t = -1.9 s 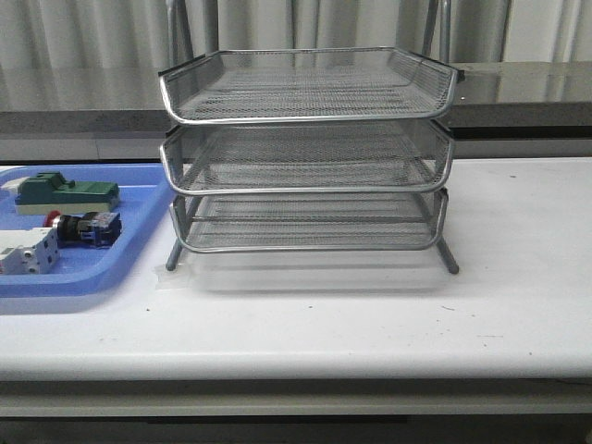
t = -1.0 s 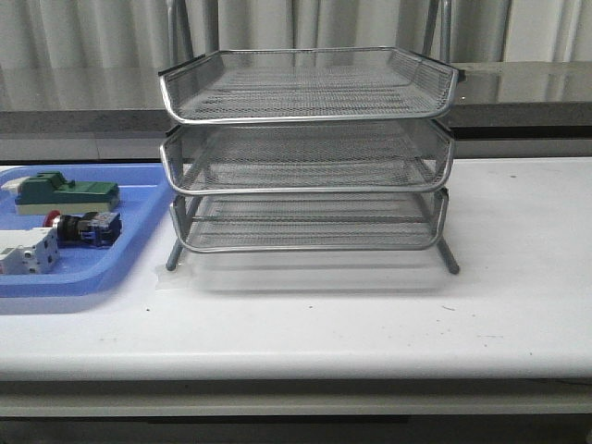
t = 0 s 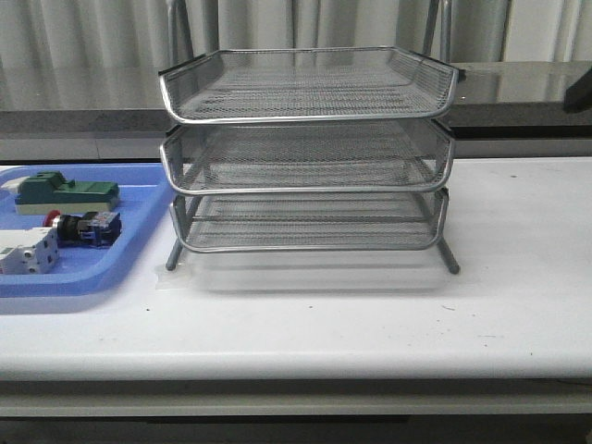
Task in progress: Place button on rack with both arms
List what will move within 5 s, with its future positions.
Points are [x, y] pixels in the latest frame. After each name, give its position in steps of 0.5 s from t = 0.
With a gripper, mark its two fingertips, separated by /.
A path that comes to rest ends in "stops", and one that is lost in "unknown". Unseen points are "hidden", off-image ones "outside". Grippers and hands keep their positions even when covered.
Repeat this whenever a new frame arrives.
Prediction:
middle silver mesh tray: [307, 157] [307, 157] [307, 157] [307, 159] [306, 168] [310, 194] [309, 203] stops
robot's right gripper: outside [485, 136]/[514, 163] [432, 162]/[455, 186] [425, 174]/[436, 185] [433, 208]/[441, 215] [483, 257]/[493, 267] [489, 222]/[535, 260] [585, 166]/outside outside outside outside

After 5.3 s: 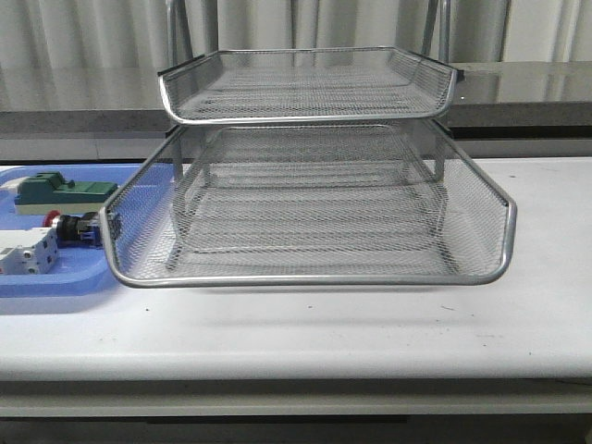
red-capped push button: [82, 228] [82, 228] [82, 228] [82, 228] [82, 228] [82, 228] [82, 228] [82, 228] [82, 228] [82, 228] [77, 199]
robot's left gripper: outside outside outside outside outside outside [40, 138]/[63, 166] [72, 180]/[82, 208] [84, 204]/[94, 232] [89, 220]/[99, 247] [93, 221]/[98, 235]

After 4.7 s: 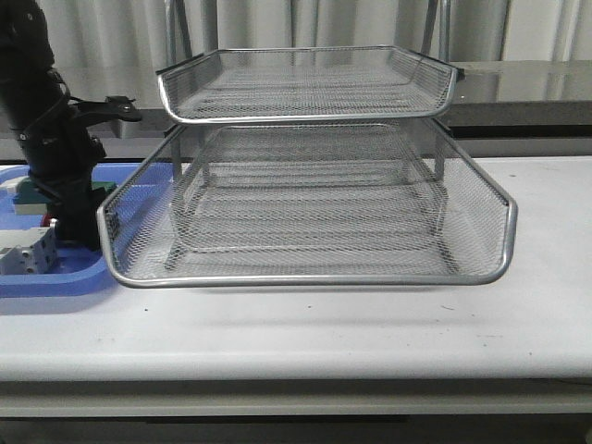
red-capped push button: [82, 228] [73, 179] [64, 129] [48, 2] hidden hidden [263, 134] [286, 181] [292, 196] stops
robot's left gripper: [90, 221]/[99, 244] [94, 203]/[98, 215] [80, 121]/[88, 130] outside outside [237, 21]/[246, 29] [298, 152]/[308, 165] [305, 158]/[318, 174] [302, 157]/[319, 178] [208, 22]/[230, 28] outside

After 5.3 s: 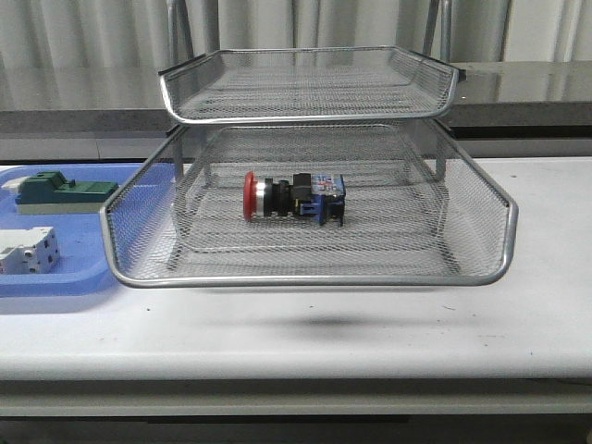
middle silver mesh tray: [308, 203] [308, 203] [308, 203] [308, 203] [308, 203] [308, 203] [308, 203] [308, 203] [309, 192] [310, 172] [308, 163]
red-capped push button: [294, 198] [294, 198] [294, 198] [294, 198] [294, 198] [294, 198] [294, 198] [294, 198] [296, 185] [299, 163] [298, 153]
robot's right gripper: outside outside outside outside outside outside [525, 225]/[525, 225] [387, 361]/[387, 361] [322, 307]/[322, 307] [337, 250]/[337, 249] [366, 226]/[366, 226]

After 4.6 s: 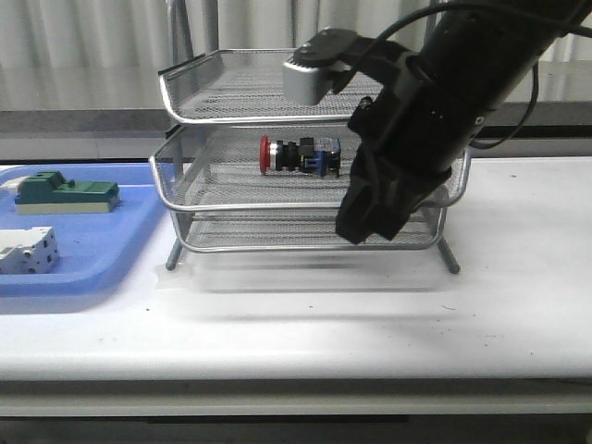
robot's right gripper: [350, 230]/[350, 230] [366, 227]/[366, 227] [444, 87]/[444, 87] outside outside outside outside outside outside outside outside

